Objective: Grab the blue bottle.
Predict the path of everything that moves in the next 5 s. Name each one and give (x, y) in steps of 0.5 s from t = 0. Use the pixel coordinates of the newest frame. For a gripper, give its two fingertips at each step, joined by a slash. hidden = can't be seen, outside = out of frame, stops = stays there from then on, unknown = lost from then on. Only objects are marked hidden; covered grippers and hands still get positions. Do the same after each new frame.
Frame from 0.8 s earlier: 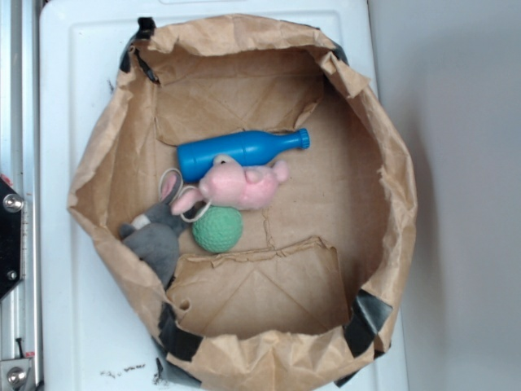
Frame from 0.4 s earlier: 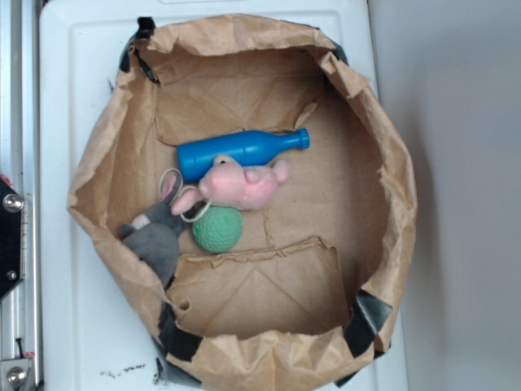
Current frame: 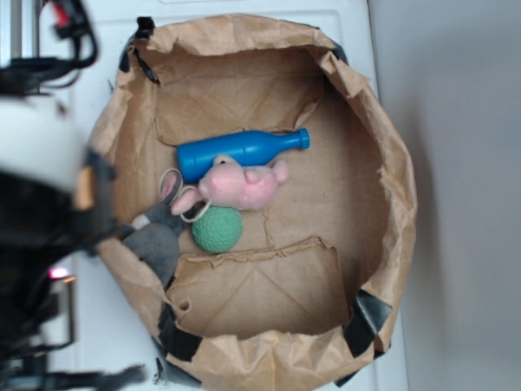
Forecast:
blue plastic bottle: (240, 153) (240, 153) (240, 153) (240, 153) (240, 153) (234, 154) (224, 154) (203, 157) (175, 160) (211, 164) (241, 165)
pink plush bunny: (233, 187) (233, 187) (233, 187) (233, 187) (233, 187) (228, 188) (219, 189) (193, 191) (156, 194) (158, 211) (183, 206)
green textured ball: (217, 228) hidden (217, 228) (217, 228) (217, 228) (216, 229) (213, 231) (205, 234) (192, 237) hidden (200, 90)
gray plush bunny: (155, 236) (155, 236) (155, 236) (155, 236) (155, 236) (154, 236) (154, 237) (150, 239) (144, 244) (148, 245) (152, 243)
robot gripper: outside outside (265, 210)/(270, 116) (282, 203)/(276, 108) (281, 201)/(275, 111) (275, 195)/(271, 122) (270, 186)/(266, 136) (250, 187)/(248, 147) (221, 194)/(223, 155) (220, 198)/(227, 158) (239, 198)/(246, 156)

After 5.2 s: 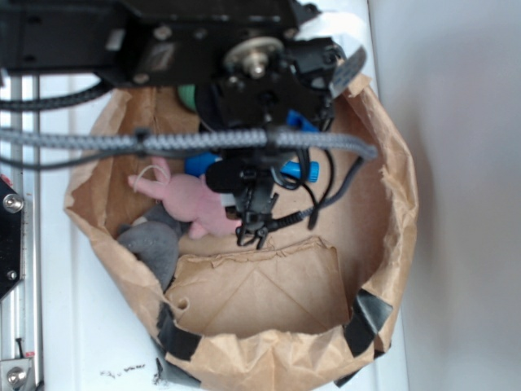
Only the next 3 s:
blue plastic bottle: (249, 165) (249, 165) (249, 165) (248, 175) (246, 175) (242, 173) (232, 178)
pink plush bunny: (194, 203) (194, 203) (194, 203) (196, 204) (198, 205) (194, 205) (184, 208)
robot gripper: (246, 198)/(252, 155) (250, 215)/(254, 130) (258, 221)/(261, 137) (263, 221)/(265, 148) (265, 215)/(268, 157) (261, 207)/(267, 164) (247, 211)/(256, 169)

